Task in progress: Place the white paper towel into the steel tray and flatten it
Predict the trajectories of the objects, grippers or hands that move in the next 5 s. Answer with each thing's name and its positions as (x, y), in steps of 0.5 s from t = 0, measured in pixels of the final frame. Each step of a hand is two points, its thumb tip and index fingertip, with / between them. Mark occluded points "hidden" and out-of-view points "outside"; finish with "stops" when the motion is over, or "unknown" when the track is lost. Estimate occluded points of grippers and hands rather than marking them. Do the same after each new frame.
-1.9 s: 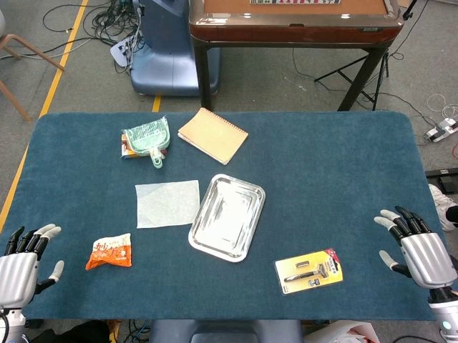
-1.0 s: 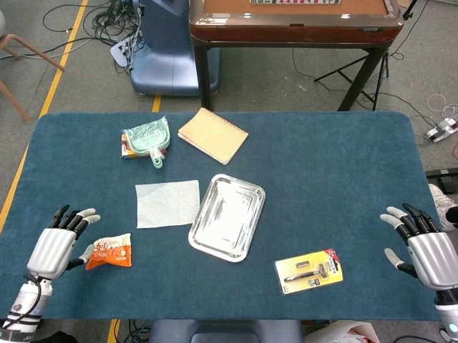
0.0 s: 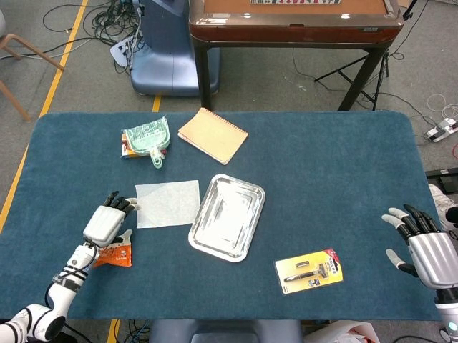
white paper towel: (168, 204) (168, 204) (168, 204) (168, 203) (169, 202) (171, 199) (182, 194) (206, 198) (219, 215) (220, 218) (209, 214)
left robot hand: (130, 231)/(138, 207) (135, 231)/(142, 207) (139, 230)/(146, 206) (142, 228)/(147, 201) (146, 223)/(151, 200) (154, 217)/(159, 193) (169, 209)/(174, 184) (185, 202)/(190, 174) (204, 228)/(208, 199) (207, 237)/(210, 205) (198, 236)/(202, 208)
right robot hand: (388, 251)/(384, 217) (391, 252)/(386, 218) (393, 253)/(390, 219) (395, 254)/(392, 219) (396, 254)/(393, 219) (397, 254)/(394, 220) (398, 254)/(396, 220) (401, 255)/(399, 221) stops

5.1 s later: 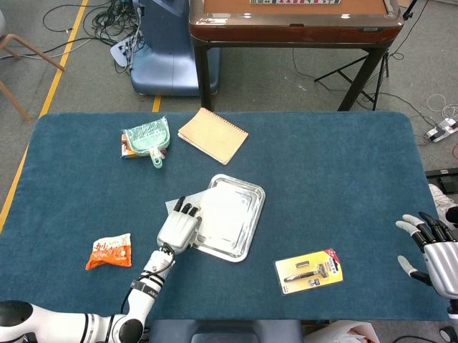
white paper towel: (206, 213) (217, 219) (223, 220) stops
left robot hand: (196, 236)/(200, 209) (216, 244)/(220, 219) (223, 247)/(232, 224) (217, 252)/(230, 214) (211, 247)/(216, 211) (208, 236)/(211, 214) (209, 229)/(227, 207) (217, 230)/(240, 211) (228, 233)/(250, 216) (232, 232)/(254, 216) (231, 230)/(251, 213)

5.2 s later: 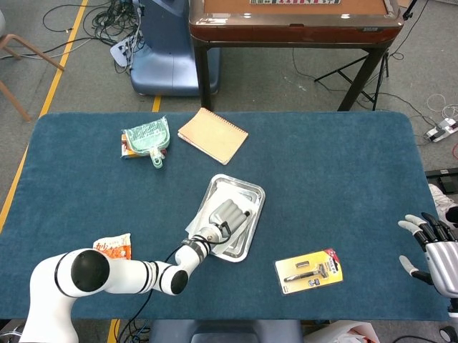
left robot hand: (231, 229)/(250, 212) (226, 223)/(242, 204) (222, 220)/(236, 200) (219, 217)/(231, 196) (208, 217)/(220, 196) (187, 224)/(201, 205) (174, 232)/(187, 214) (177, 239)/(190, 222) (183, 243)/(195, 227) (187, 245)/(199, 230) (189, 246)/(202, 231)

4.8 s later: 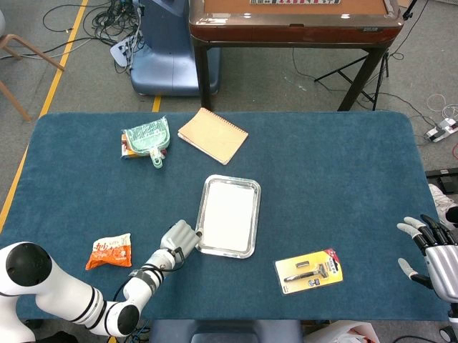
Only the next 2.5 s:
left robot hand: (188, 246)/(201, 231) (190, 245)/(203, 230) (174, 237)/(192, 212) (142, 227)/(156, 191) (99, 231)/(100, 188) (71, 248)/(65, 205)
right robot hand: (400, 259)/(399, 226) (402, 260)/(401, 227) (401, 259)/(399, 225) (397, 258)/(394, 223) (395, 256)/(392, 219) (393, 252)/(390, 216)

